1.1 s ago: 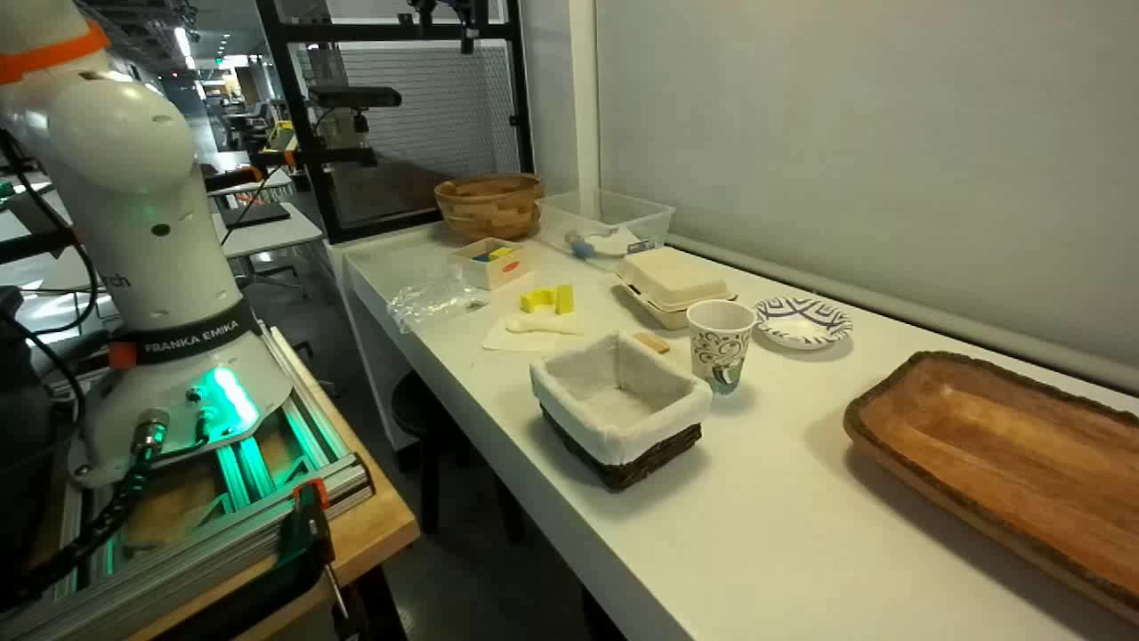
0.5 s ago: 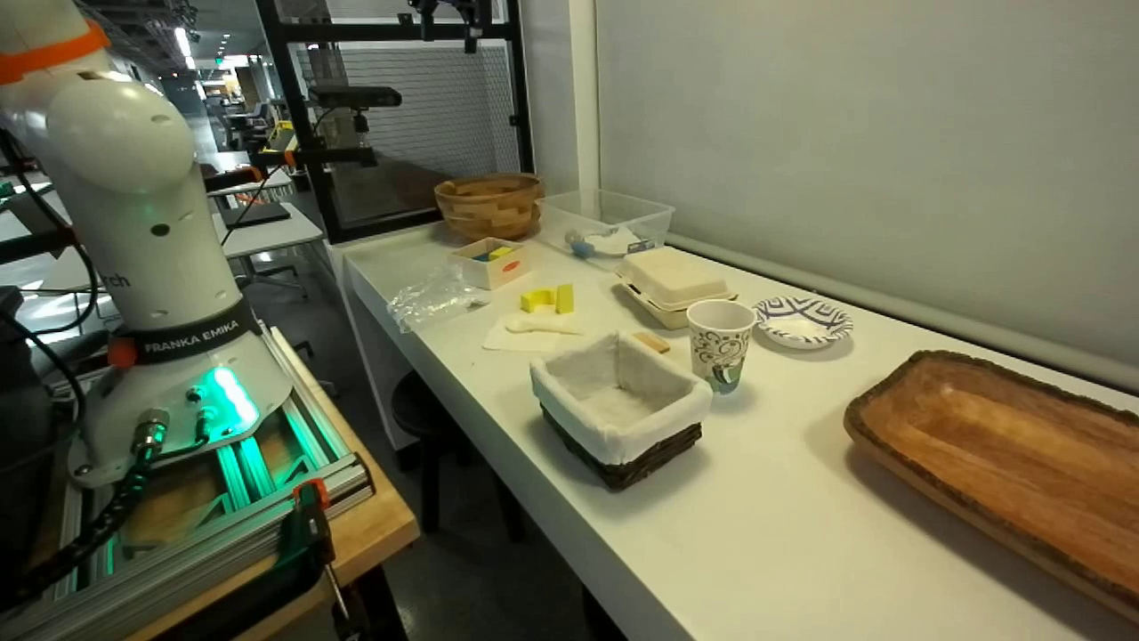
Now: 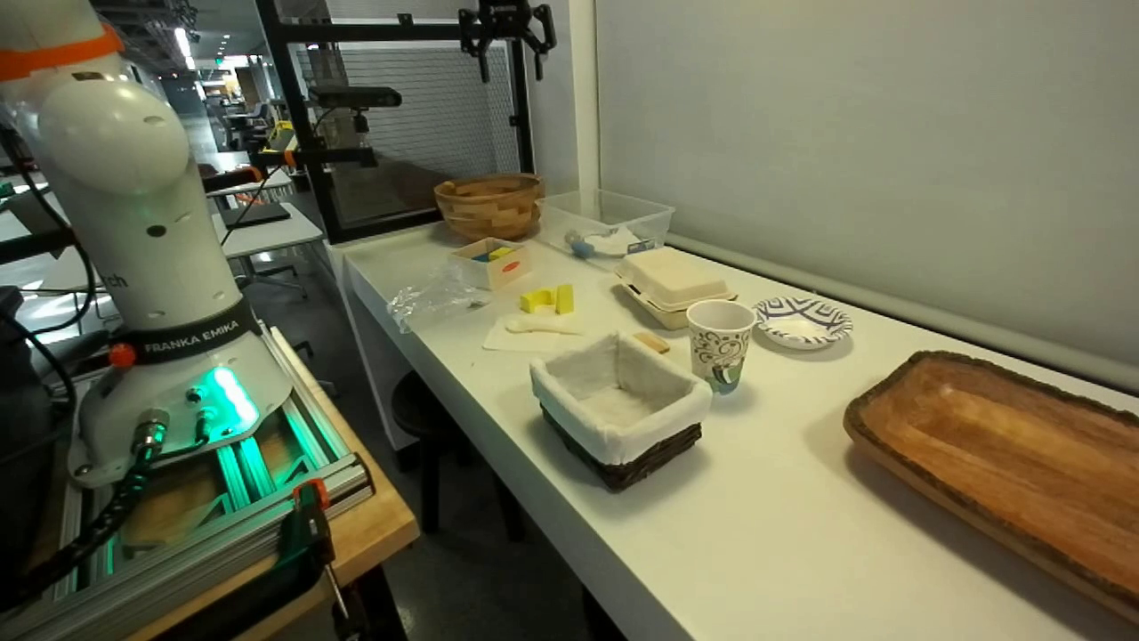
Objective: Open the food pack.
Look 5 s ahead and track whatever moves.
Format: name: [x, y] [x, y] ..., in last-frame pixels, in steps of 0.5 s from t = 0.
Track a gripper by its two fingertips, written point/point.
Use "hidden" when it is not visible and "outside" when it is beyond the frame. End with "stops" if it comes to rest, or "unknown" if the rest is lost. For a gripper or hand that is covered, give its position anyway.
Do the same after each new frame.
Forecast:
gripper: [539, 79]/[489, 82] [604, 134]/[555, 147] [617, 151]/[568, 167] [644, 181]/[598, 202] [659, 222]/[616, 246] [668, 242]/[628, 269] [674, 256]/[633, 282] [673, 260]/[635, 288] [678, 264]/[643, 291] [674, 269]/[660, 280] [668, 253]/[666, 254]

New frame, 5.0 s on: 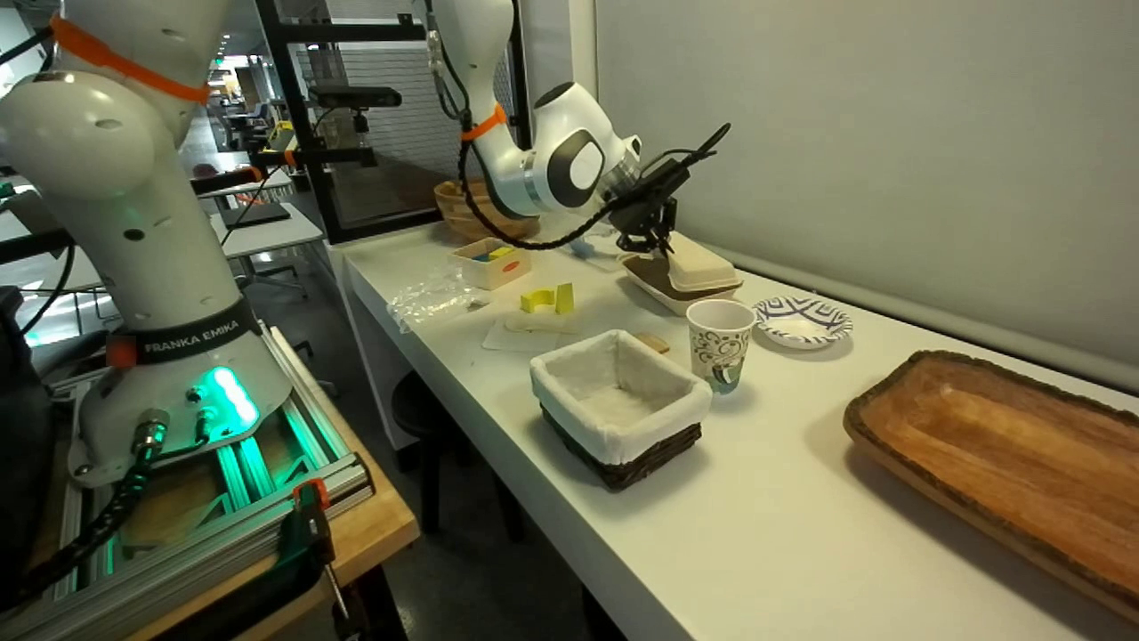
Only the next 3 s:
beige clamshell food pack: [682, 278] [662, 275] [642, 273] [624, 271] [639, 280] [654, 289] [666, 296]
gripper: [668, 253]/[666, 254] [662, 238]/[660, 239] [620, 211]/[618, 211] [629, 206]/[626, 206] [643, 234]/[638, 232] [720, 234]/[683, 225] [754, 172]/[695, 170]

